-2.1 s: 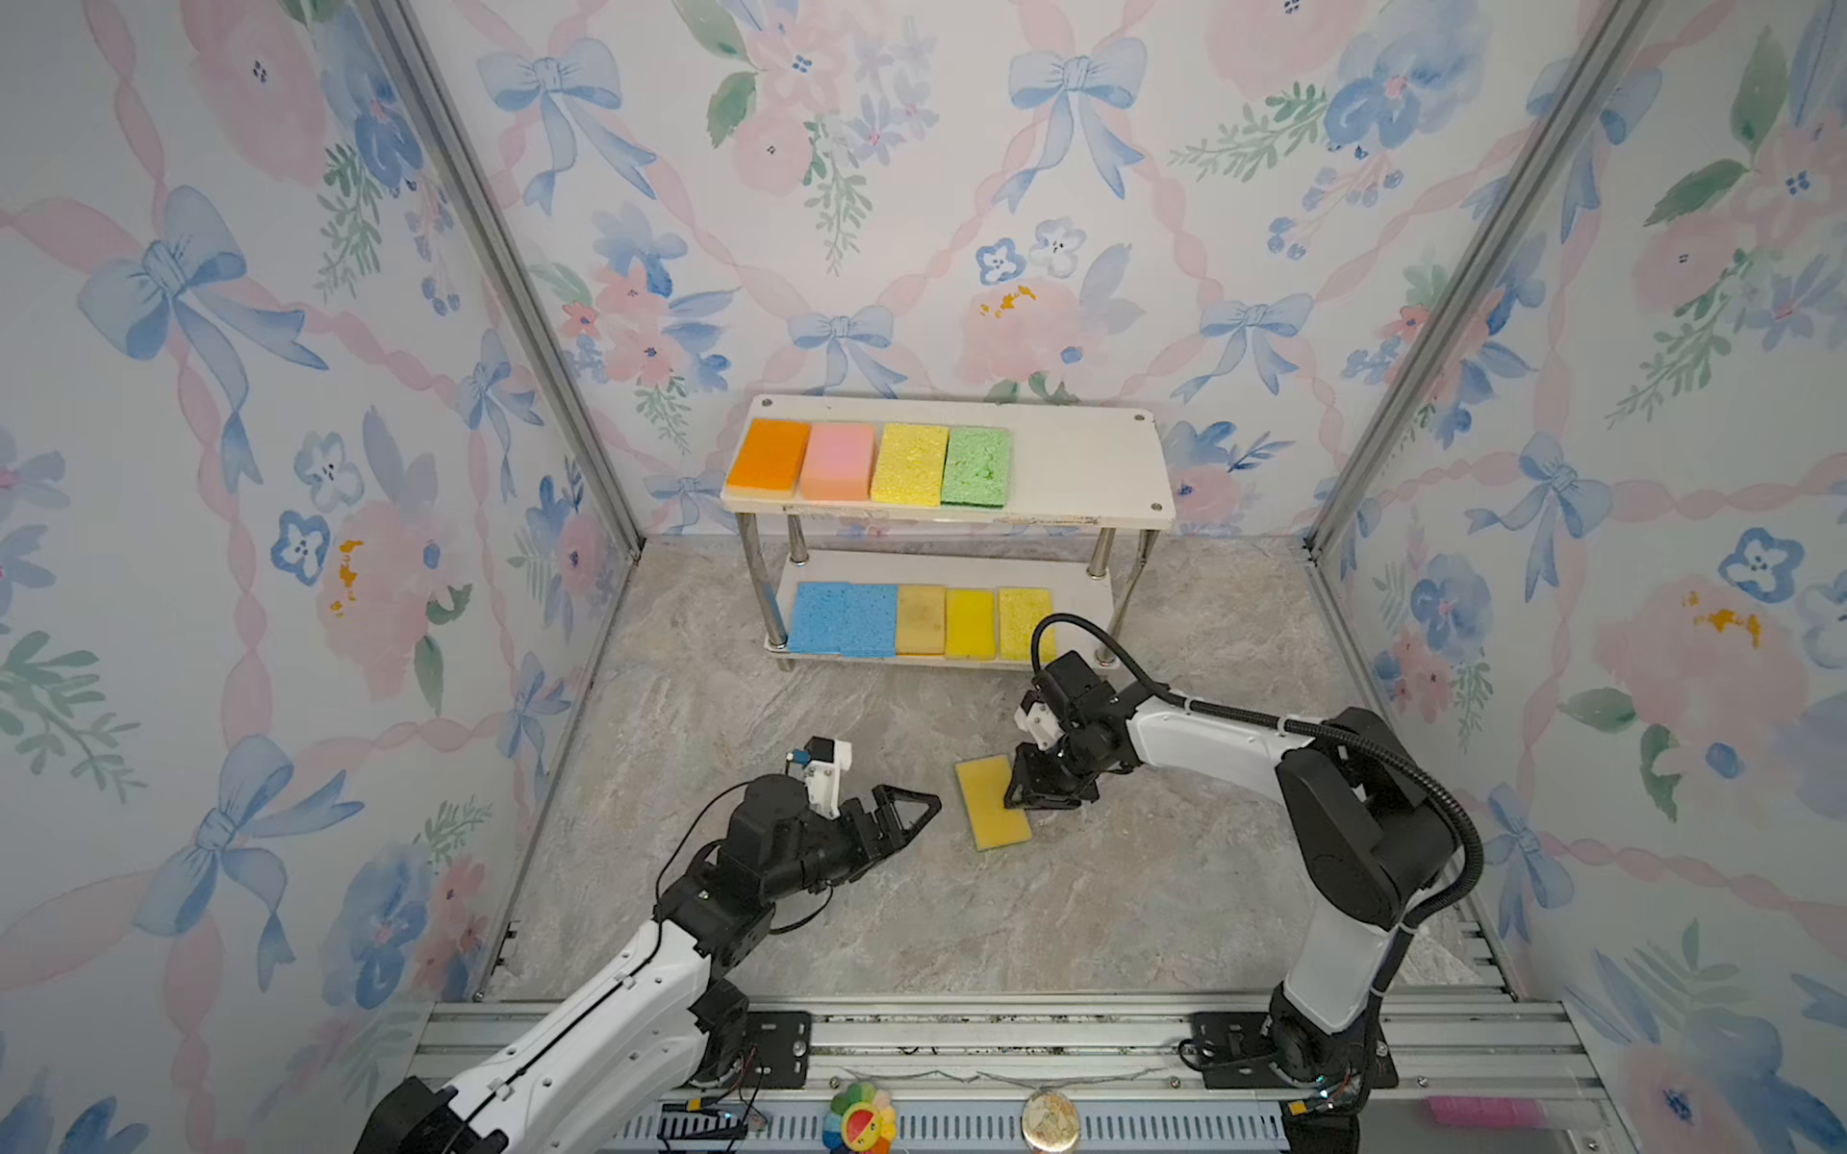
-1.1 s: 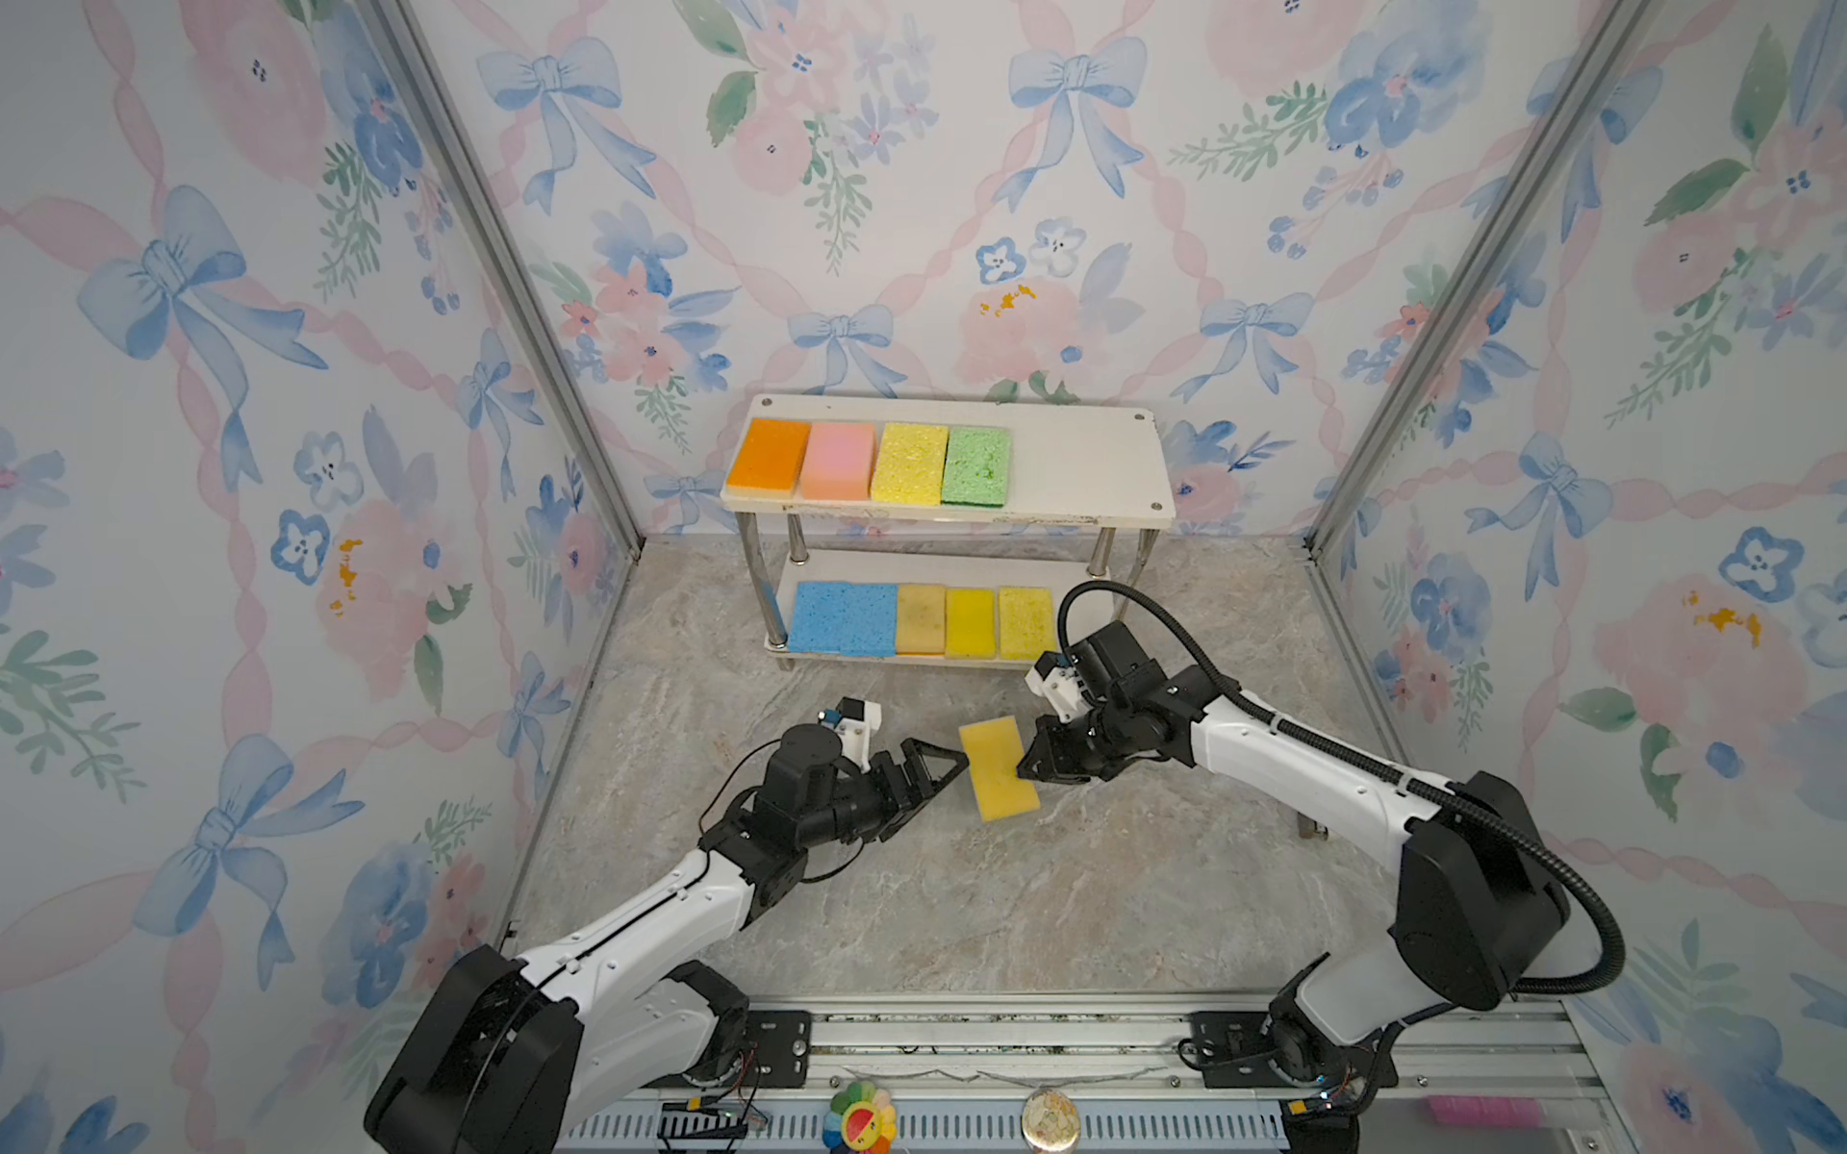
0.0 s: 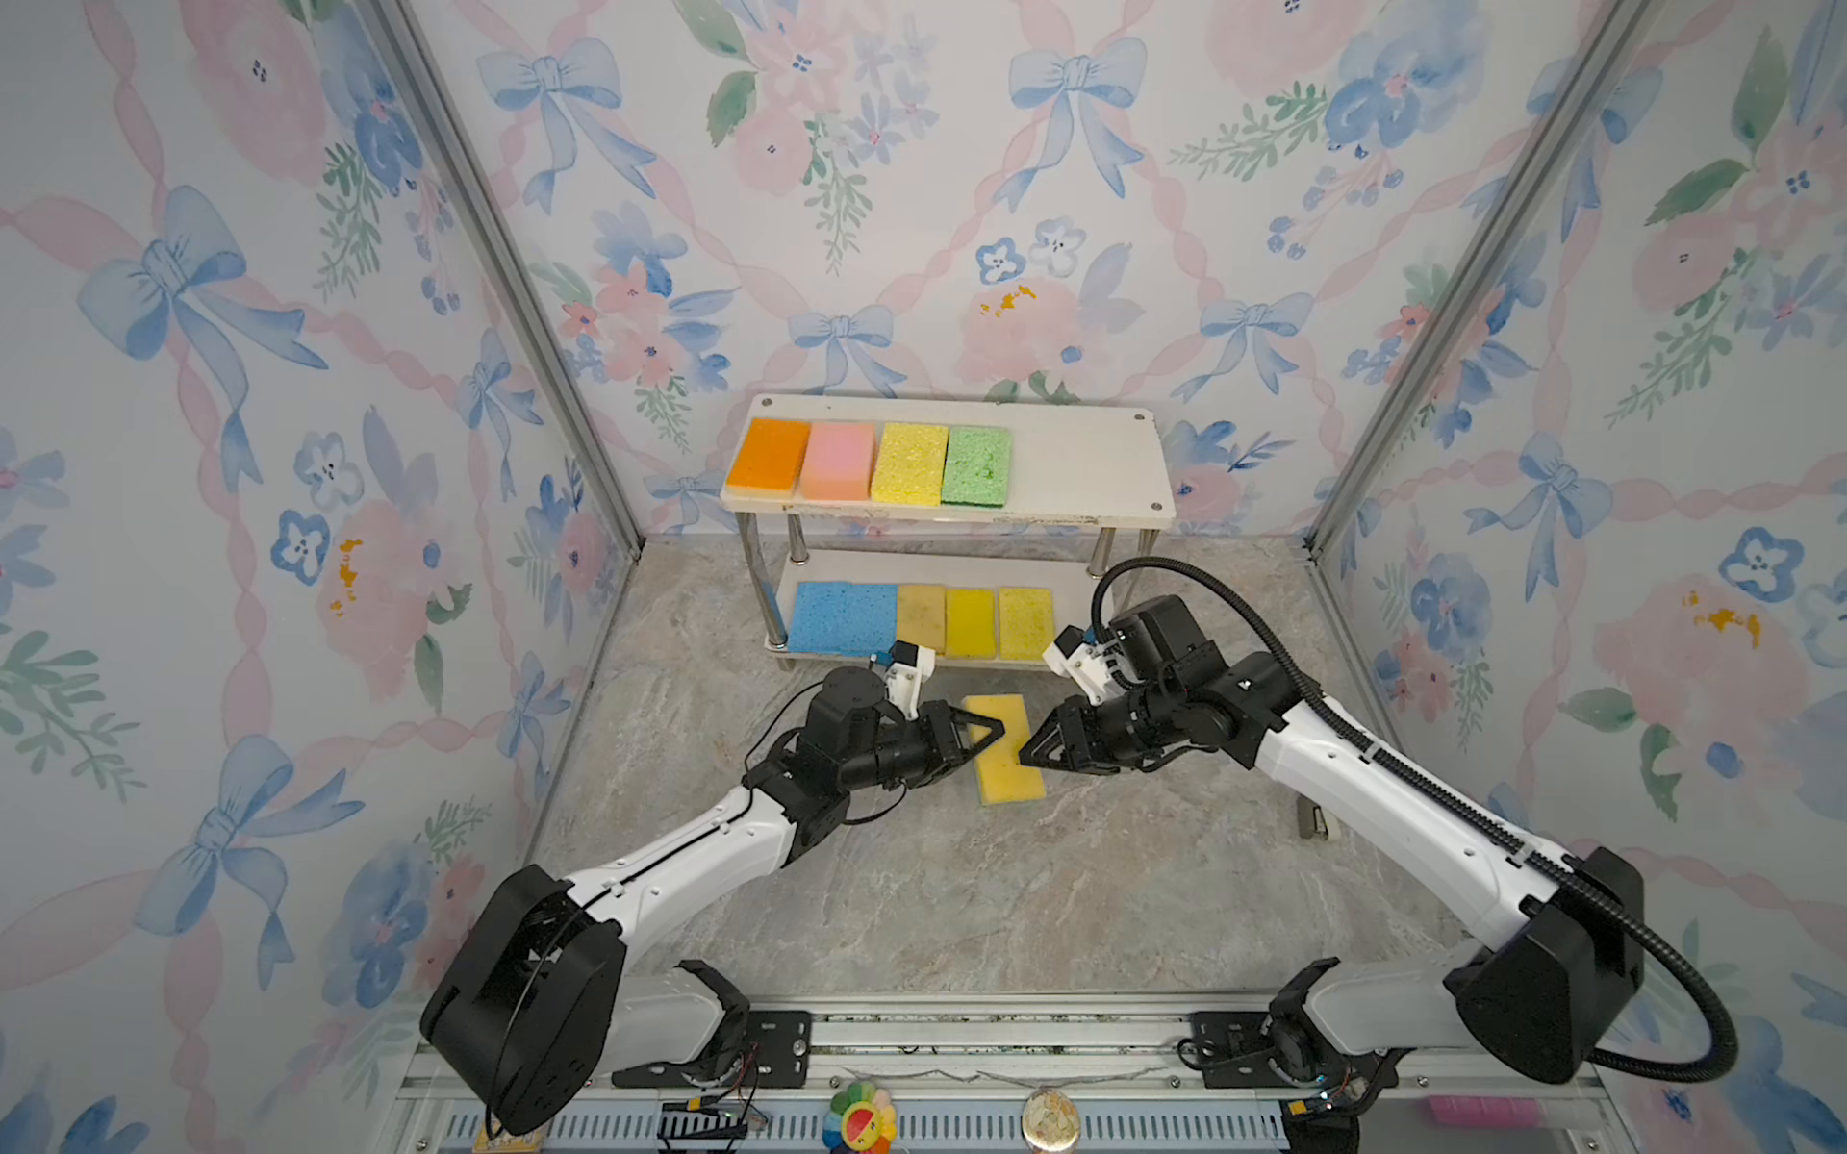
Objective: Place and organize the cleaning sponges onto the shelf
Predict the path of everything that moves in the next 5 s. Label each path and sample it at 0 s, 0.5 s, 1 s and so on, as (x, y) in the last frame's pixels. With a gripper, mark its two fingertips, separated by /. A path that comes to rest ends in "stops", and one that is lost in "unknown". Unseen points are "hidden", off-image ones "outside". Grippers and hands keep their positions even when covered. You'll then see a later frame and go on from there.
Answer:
golden yellow sponge: (1004, 747) (1008, 732) (1013, 724) (1013, 721) (1016, 718) (1029, 712) (1061, 681) (1086, 556) (1064, 459) (1047, 459) (1045, 460)
robot's left gripper: (996, 734)/(1002, 729) (1002, 717)/(1006, 713) (1007, 709)/(1011, 705) (1010, 706)/(1013, 702) (1012, 705)/(1015, 702) (990, 713)/(1009, 689) (920, 763)/(947, 736) (891, 802)/(921, 772) (881, 796)/(912, 765) stops
robot's right gripper: (1022, 757)/(1037, 759) (1044, 761)/(1070, 773) (1042, 758)/(1063, 771) (1041, 758)/(1056, 767) (1047, 764)/(1050, 766) (1052, 766)/(1053, 767) (1095, 739)/(1097, 740) (1119, 603)/(1121, 604) (1086, 504)/(1089, 506) (1069, 507)/(1071, 509) (1070, 504)/(1072, 507)

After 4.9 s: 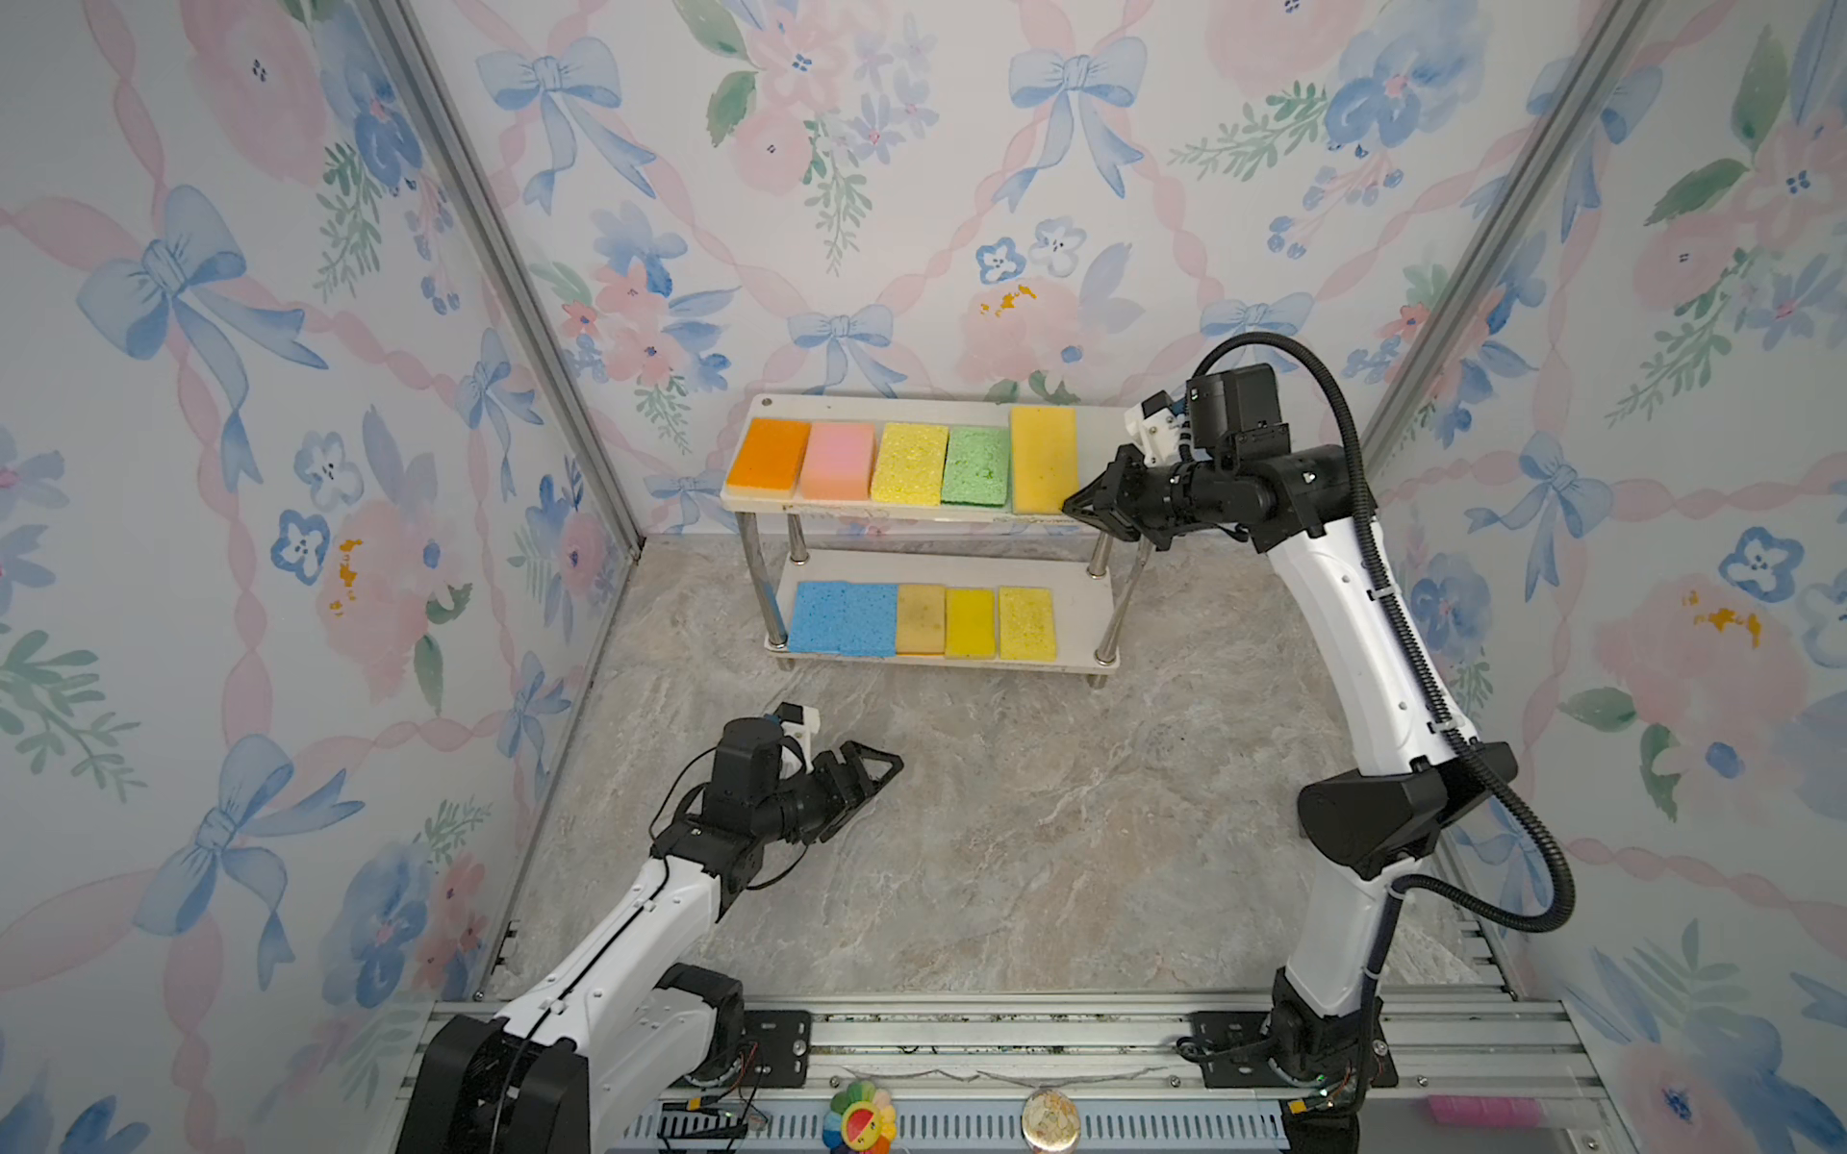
robot's right gripper: (1067, 505)/(1069, 507) (1070, 495)/(1079, 503) (1066, 488)/(1081, 503) (1057, 508)/(1075, 525) (1071, 441)/(1092, 463) (1075, 453)/(1095, 474) (1069, 458)/(1080, 472) (1070, 462)/(1074, 466) (1082, 460)/(1088, 467) (1059, 450)/(1079, 473) (1059, 456)/(1080, 478)

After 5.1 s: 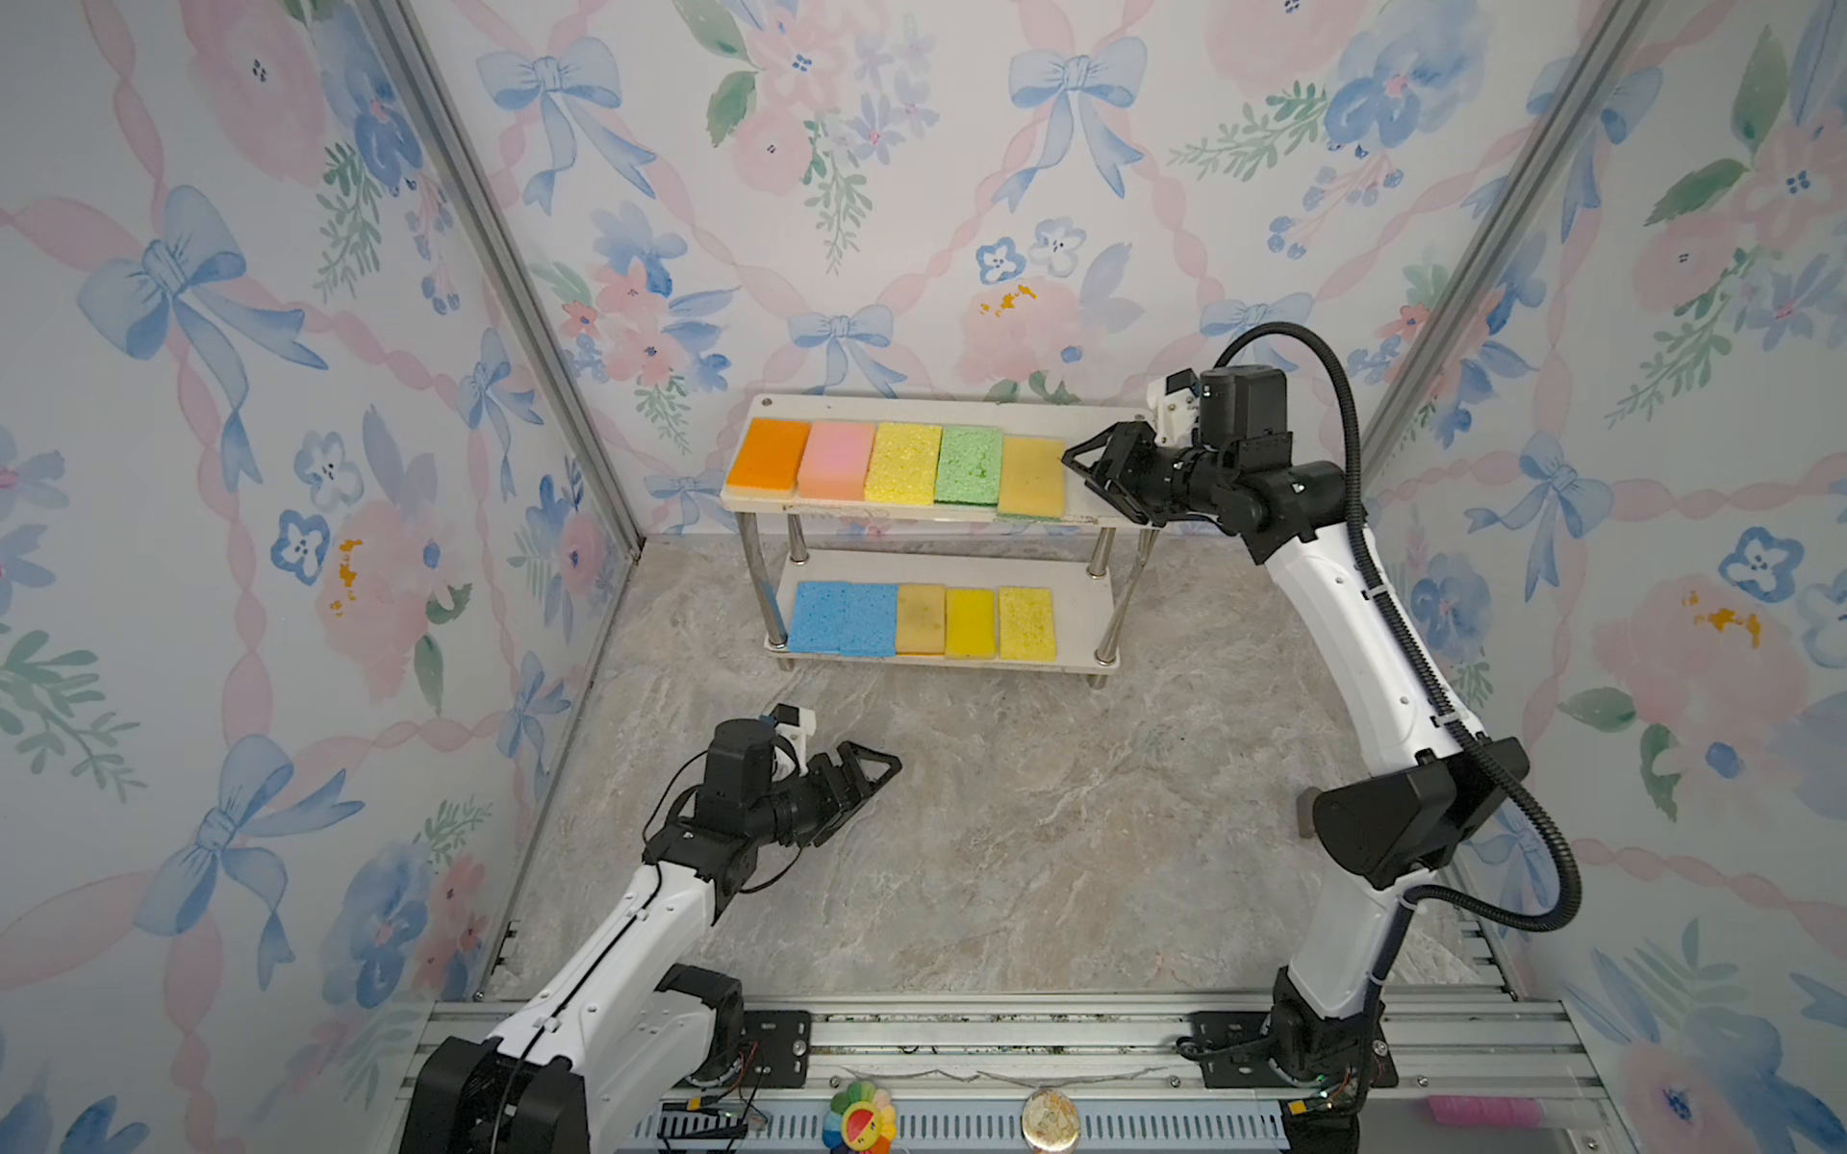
robot's left gripper: (863, 799)/(898, 764) (863, 789)/(899, 755) (816, 728)/(866, 717) (728, 729)/(796, 716) (702, 742)/(777, 722) (695, 738)/(774, 715) (686, 720)/(762, 697) (721, 696)/(793, 688) stops
robot's right gripper: (1068, 455)/(1089, 477) (1152, 453)/(1178, 476) (1190, 593)/(1252, 591) (1193, 649)/(1266, 635) (1221, 682)/(1294, 683) (1201, 674)/(1266, 677) (1183, 677)/(1244, 678) (1181, 675)/(1241, 675) (1180, 675)/(1240, 674) (1173, 714)/(1234, 709) (1183, 691)/(1249, 691)

